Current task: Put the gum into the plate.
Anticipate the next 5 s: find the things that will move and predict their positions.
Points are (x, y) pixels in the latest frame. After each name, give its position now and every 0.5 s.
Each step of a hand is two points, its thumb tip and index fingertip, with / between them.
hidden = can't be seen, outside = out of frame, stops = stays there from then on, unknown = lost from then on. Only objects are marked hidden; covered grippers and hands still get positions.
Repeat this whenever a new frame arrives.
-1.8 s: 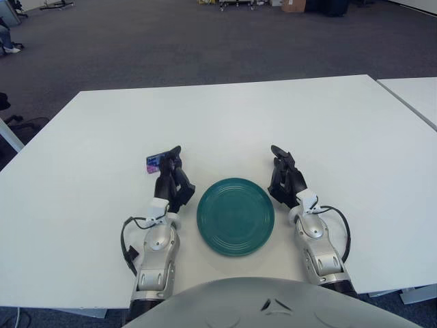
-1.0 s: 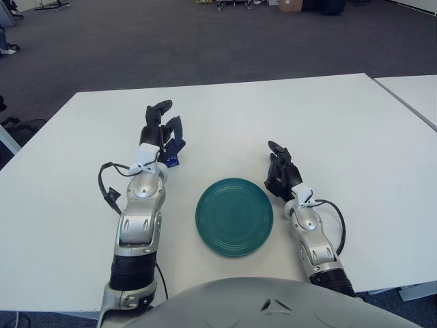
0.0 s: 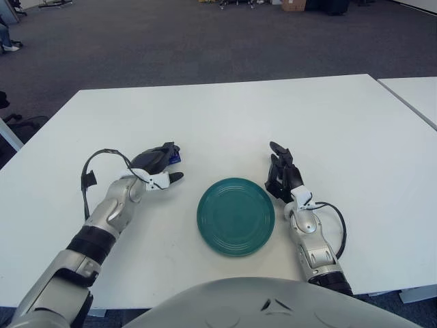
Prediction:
blue gum pack: (163, 161) (163, 159) (159, 156) (158, 155) (157, 153) (155, 151) (155, 151) (155, 151) (158, 152) (166, 154) (181, 157)
left robot hand: (183, 175)/(178, 148) (182, 174)/(178, 146) (178, 170)/(171, 142) (178, 168)/(170, 141) (177, 164)/(167, 139) (173, 158)/(158, 134) (170, 157)/(153, 137) (168, 157)/(151, 139) (169, 158)/(156, 139) (175, 161)/(168, 140) (189, 166)/(187, 144)

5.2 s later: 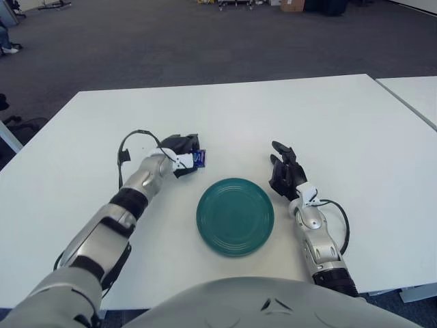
blue gum pack: (188, 159) (184, 167) (199, 157) (228, 169) (250, 194) (253, 207) (249, 216) (244, 218) (238, 219) (231, 219) (226, 217)
left robot hand: (196, 169)/(197, 147) (190, 178)/(193, 154) (204, 172)/(210, 144) (230, 188)/(244, 156) (248, 214)/(268, 181) (246, 222)/(270, 195) (240, 229)/(265, 205) (234, 231)/(260, 210) (226, 230)/(254, 211) (219, 229)/(248, 211) (217, 229)/(244, 207)
right robot hand: (271, 155)/(272, 141) (272, 154)/(274, 141) (270, 155)/(273, 141) (268, 156)/(270, 143) (261, 161)/(265, 152) (263, 164)/(259, 154) (264, 158)/(265, 144) (266, 156)/(268, 143) stops

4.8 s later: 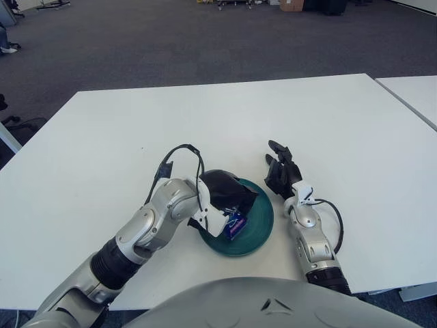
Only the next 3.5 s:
left robot hand: (214, 229)/(244, 212) (220, 228)/(244, 200) (225, 219)/(252, 179) (228, 193)/(241, 149) (220, 164)/(212, 132) (188, 162)/(176, 142) (174, 163)/(173, 150) (180, 165)/(180, 152)

